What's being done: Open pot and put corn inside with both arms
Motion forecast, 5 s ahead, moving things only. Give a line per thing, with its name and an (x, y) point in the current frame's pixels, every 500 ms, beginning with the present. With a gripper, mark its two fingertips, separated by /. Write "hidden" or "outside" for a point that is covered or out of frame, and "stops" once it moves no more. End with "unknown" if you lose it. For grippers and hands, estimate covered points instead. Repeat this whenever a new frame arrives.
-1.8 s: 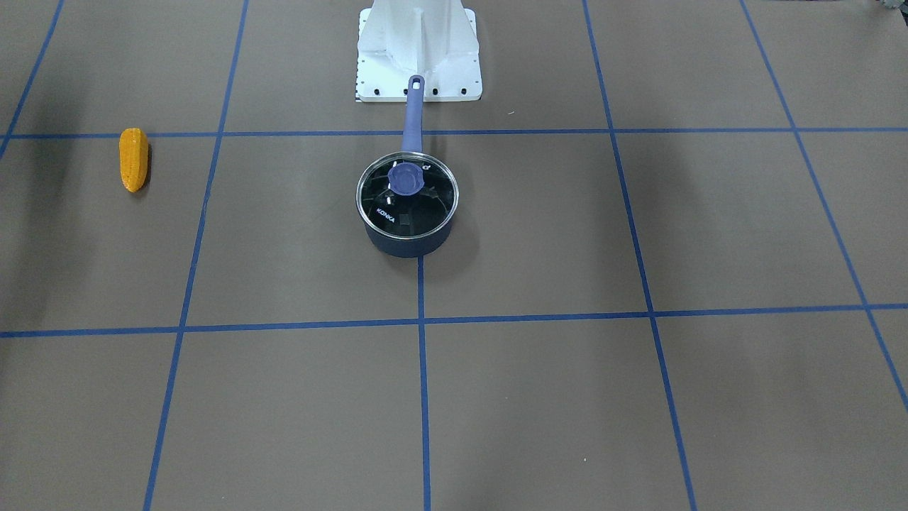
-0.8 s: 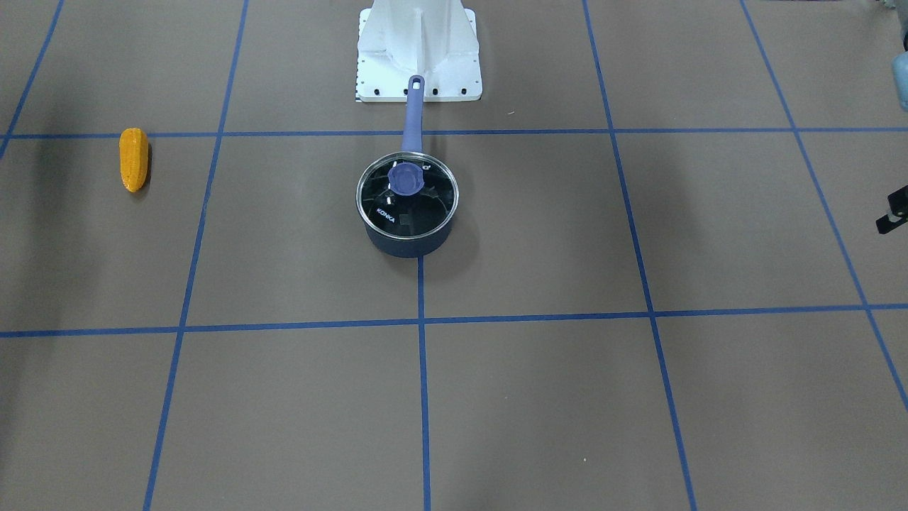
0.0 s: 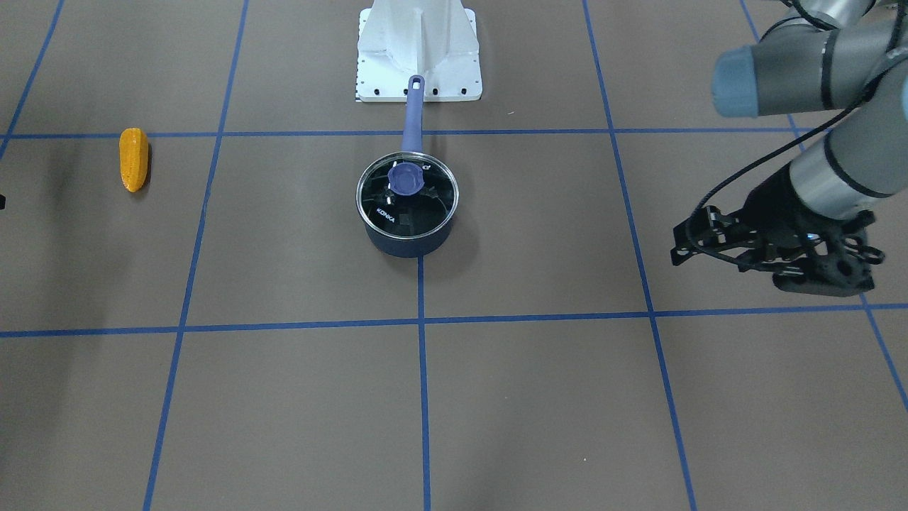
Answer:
robot's left gripper: (738, 267)/(677, 260) (615, 261)/(553, 256) (538, 252)/(476, 244) (487, 232)/(426, 221) (456, 218)/(397, 205) (450, 213)/(392, 199) (451, 213)/(394, 200) stops
robot's right gripper: outside (41, 194)/outside (76, 173)/(22, 191) (118, 160)/(65, 174) (137, 153)/(86, 167) (153, 140)/(105, 154) (156, 133)/(108, 146) (154, 135)/(110, 147) (148, 140)/(104, 151) (145, 142)/(111, 151) (143, 144)/(119, 150)

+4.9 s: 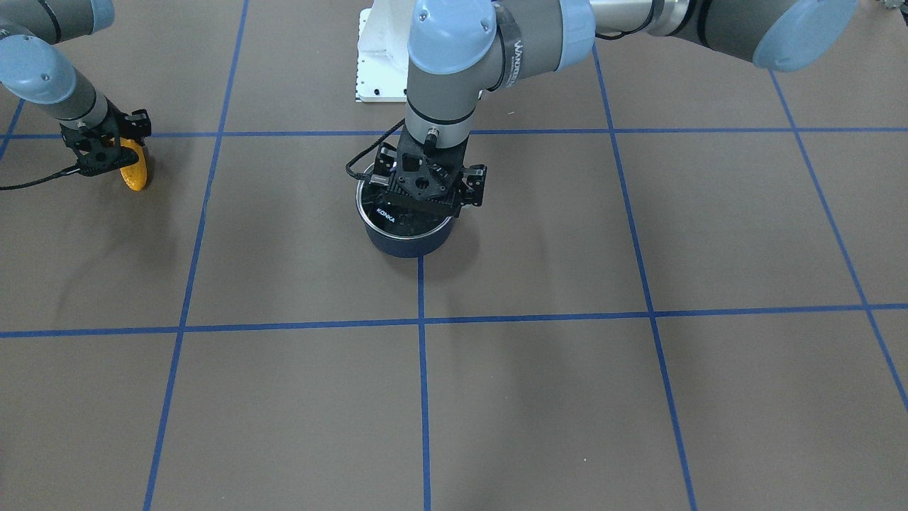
yellow corn cob: (132, 160) (127, 171) (123, 182) (121, 189) (122, 192) (123, 192) (125, 193) (126, 194) (136, 198) (152, 203) (177, 207)
robot's left gripper: (455, 215)/(399, 202) (451, 211)/(395, 197) (438, 199)/(385, 183) (434, 194)/(384, 179) (430, 189)/(383, 174) (428, 187)/(382, 172) (428, 188)/(383, 173) (422, 187)/(388, 176) (424, 184)/(390, 173) (435, 181)/(401, 169) (459, 195)/(423, 183)
robot's right gripper: (143, 143)/(120, 150) (129, 151)/(104, 159) (129, 161)/(104, 170) (135, 172)/(109, 180) (136, 173)/(110, 181) (136, 173)/(110, 181) (137, 173)/(111, 181) (137, 174)/(112, 182) (144, 176)/(118, 185) (165, 185)/(140, 195) (233, 186)/(207, 198)

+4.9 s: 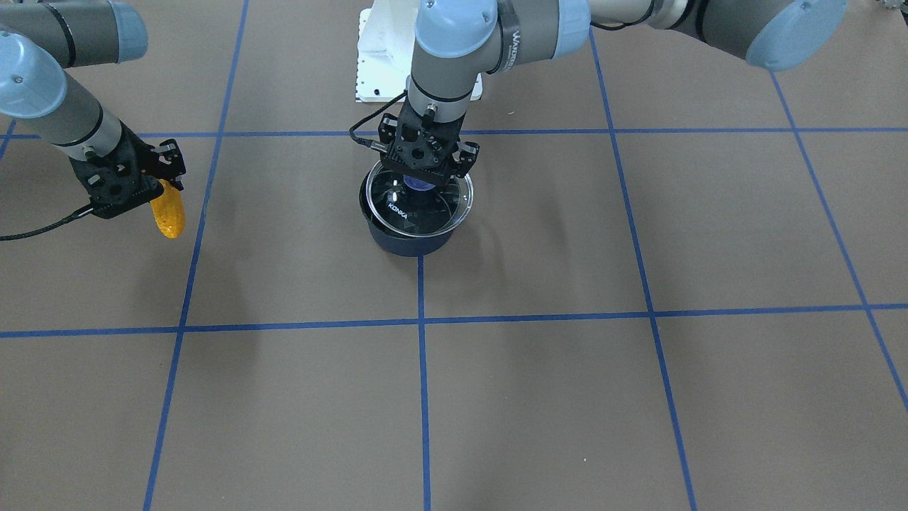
yellow corn cob: (166, 207) (244, 203) (322, 198) (385, 195) (405, 198) (423, 200) stops
glass lid with blue knob: (418, 193) (465, 213) (512, 232) (561, 248) (616, 254) (671, 259) (710, 254) (716, 255) (720, 255) (713, 251) (707, 254)
robot's left gripper: (454, 192)/(417, 180) (502, 216)/(465, 203) (551, 235)/(515, 220) (624, 248)/(588, 232) (671, 253)/(635, 236) (698, 254)/(662, 237) (739, 250)/(703, 233) (749, 251)/(716, 234) (744, 251)/(711, 234) (736, 249)/(705, 232) (732, 252)/(702, 234)
robot's right gripper: (221, 189)/(195, 200) (297, 173)/(271, 185) (378, 174)/(353, 184) (399, 178)/(375, 188) (407, 170)/(366, 188) (411, 162)/(362, 184) (409, 160)/(359, 183) (397, 170)/(346, 192) (392, 173)/(341, 194) stops

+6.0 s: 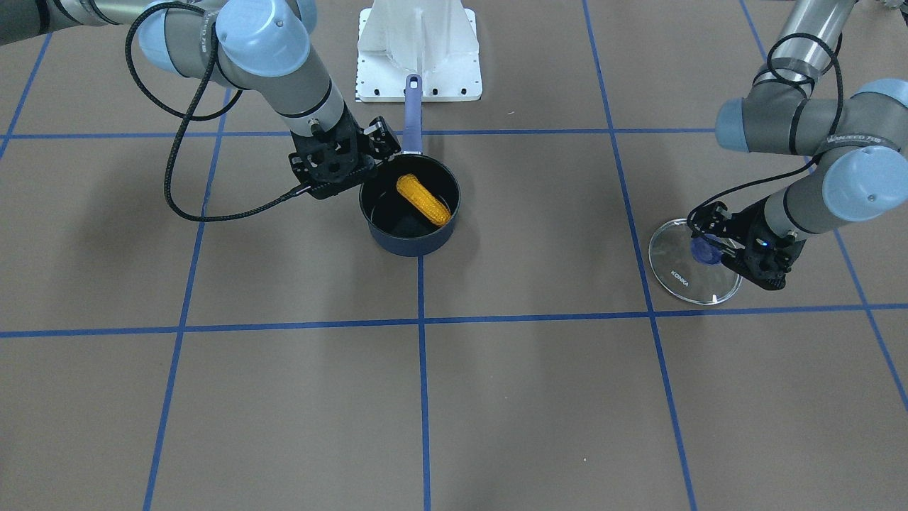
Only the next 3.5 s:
robot's left gripper: (739, 261)/(696, 236) (752, 258)/(707, 231) (870, 242)/(814, 222) outside/(895, 208) outside outside stops
robot's right gripper: (389, 175)/(338, 195) (382, 180)/(330, 201) (343, 204)/(287, 222) (244, 228)/(183, 246) (102, 262)/(30, 268) outside outside outside

